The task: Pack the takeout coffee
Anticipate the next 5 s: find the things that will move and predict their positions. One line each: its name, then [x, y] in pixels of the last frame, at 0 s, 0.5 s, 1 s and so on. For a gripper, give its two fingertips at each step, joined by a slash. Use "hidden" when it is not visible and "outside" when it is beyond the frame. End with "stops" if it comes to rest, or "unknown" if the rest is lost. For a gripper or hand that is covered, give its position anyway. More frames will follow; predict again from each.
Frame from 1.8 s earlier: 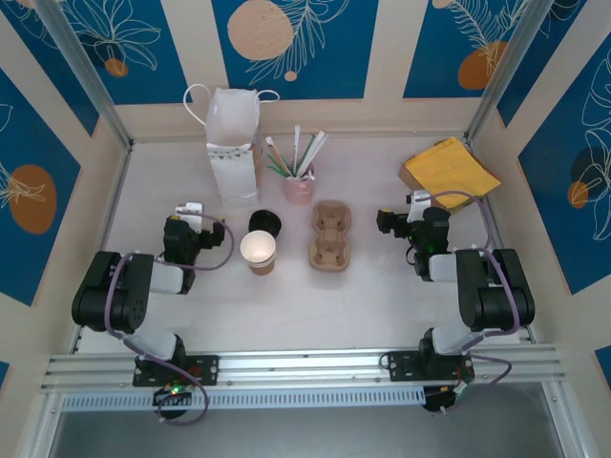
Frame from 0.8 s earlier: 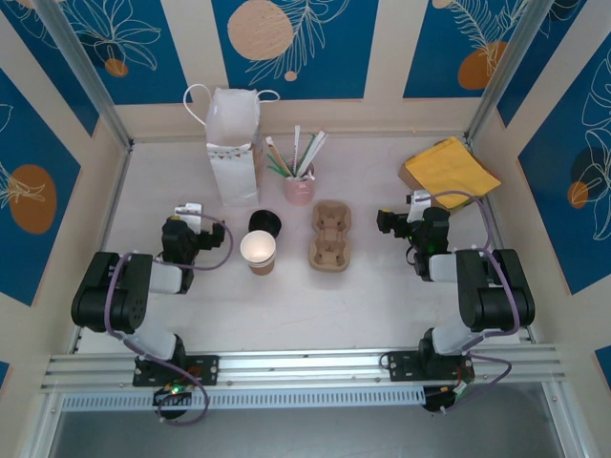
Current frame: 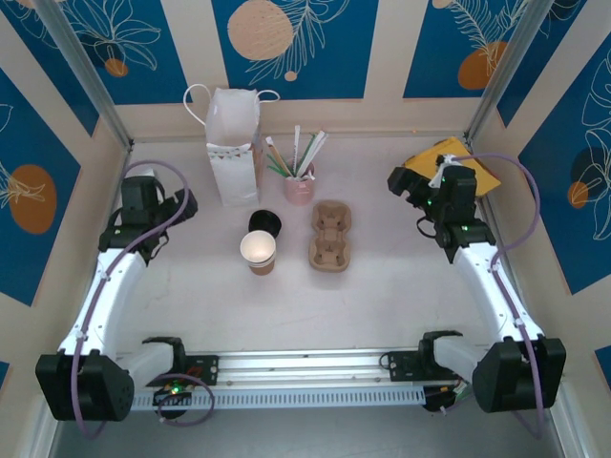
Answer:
brown paper cup: [259, 251] [259, 251] [259, 251] [259, 250] [259, 249] [252, 244] [247, 232] [243, 215] [271, 246] [290, 268] [294, 275]
robot's left gripper: [155, 212]/[185, 199] [202, 246]/[225, 237] [234, 243]/[246, 240] [240, 248]/[244, 247] [243, 248]/[243, 248] [233, 243]/[233, 243] [228, 232]/[228, 232] [224, 217]/[224, 217] [261, 235]/[261, 235] [272, 265]/[272, 265] [277, 271]/[277, 271]
robot's right gripper: [397, 174]/[426, 187] [347, 191]/[379, 191] [343, 204]/[375, 203] [343, 205]/[376, 203] [341, 206]/[373, 204] [334, 212]/[366, 209] [333, 210]/[365, 206] [333, 209]/[365, 207] [350, 213]/[383, 213] [353, 215]/[386, 216] [350, 216]/[383, 218]

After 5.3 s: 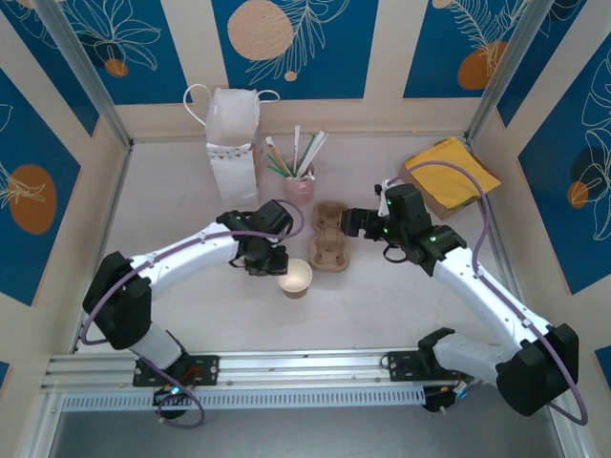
black cup lid: hidden [264, 223] [265, 223] [266, 224] [267, 224] [267, 217] [268, 208] [274, 197] [280, 182] [279, 169] [276, 168]
robot's left gripper: [275, 272]/[281, 272] [275, 245]/[291, 245] [244, 216]/[256, 215] [248, 219]/[257, 219] [251, 218]/[257, 218] [253, 221]/[254, 221] [254, 209]/[254, 208] [261, 208]/[262, 208] [275, 194]/[276, 193] [278, 181]/[278, 180] [277, 180]/[277, 179]
robot's right gripper: [347, 218]/[380, 219] [338, 213]/[370, 213] [328, 213]/[361, 211] [326, 217]/[358, 215] [326, 218]/[359, 215] [326, 218]/[358, 216] [325, 218]/[358, 215] [316, 208]/[345, 208] [305, 170]/[324, 179] [292, 160]/[303, 176] [282, 157]/[290, 178]

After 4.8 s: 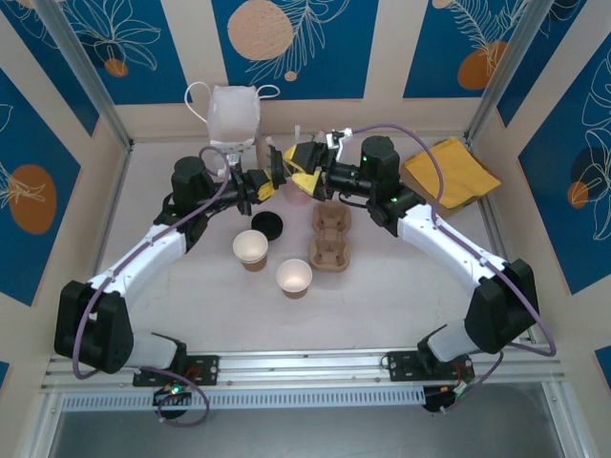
black cup lid: [277, 168] [276, 168] [276, 169] [276, 170] [276, 171] [275, 171] [282, 171] [294, 189] [292, 235] [291, 266] [292, 275]
robot's left gripper: [277, 181]/[277, 180] [278, 181]/[277, 180] [277, 183]/[277, 182] [277, 184]/[277, 183] [276, 184]/[276, 183] [276, 185]/[276, 184] [276, 194]/[276, 179] [253, 208]/[269, 183] [218, 227]/[246, 210] [198, 252]/[230, 238] [190, 259]/[223, 245]
robot's right gripper: [286, 156]/[294, 176] [280, 153]/[286, 174] [279, 155]/[286, 175] [280, 156]/[287, 177] [277, 158]/[283, 178] [274, 158]/[279, 177] [279, 158]/[284, 176] [292, 175]/[305, 189] [284, 229]/[308, 231] [277, 267]/[305, 261] [279, 276]/[305, 264]

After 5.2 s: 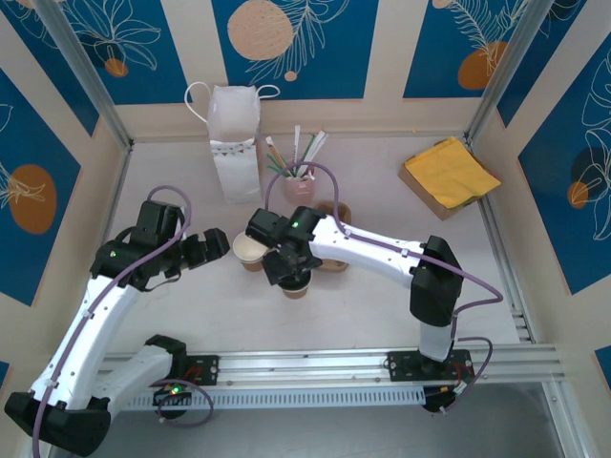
robot's left gripper: [189, 259]/[222, 245] [189, 259]/[222, 245] [189, 259]/[223, 245] [190, 259]/[223, 245] [190, 259]/[223, 245] [190, 259]/[223, 245] [192, 259]/[225, 246] [212, 261]/[234, 249] [254, 272]/[267, 268] [269, 273]/[282, 271] [273, 273]/[283, 271]
robot's right gripper: [280, 274]/[306, 262] [281, 276]/[307, 264] [282, 277]/[308, 266] [282, 277]/[308, 266] [283, 276]/[309, 264] [282, 276]/[309, 264] [279, 274]/[308, 261] [293, 262]/[315, 255] [307, 269]/[324, 268] [305, 263]/[321, 264] [304, 266]/[318, 267]

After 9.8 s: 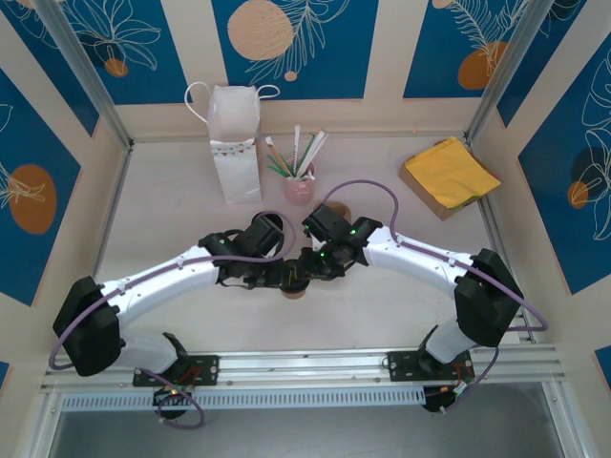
robot's left gripper: [278, 281]/[285, 281] [270, 273]/[279, 273] [275, 274]/[280, 274] [274, 272]/[281, 272] [276, 272]/[282, 272] [276, 272]/[283, 272] [276, 272]/[283, 272] [271, 264]/[285, 264] [250, 234]/[285, 234] [218, 203]/[256, 200] [198, 152]/[226, 146]
robot's right gripper: [302, 277]/[310, 277] [301, 277]/[309, 277] [301, 277]/[310, 277] [303, 277]/[317, 277] [299, 282]/[314, 281] [300, 283]/[310, 284] [301, 282]/[311, 282] [299, 273]/[315, 273] [307, 250]/[335, 250] [318, 224]/[353, 223] [324, 201]/[358, 197]

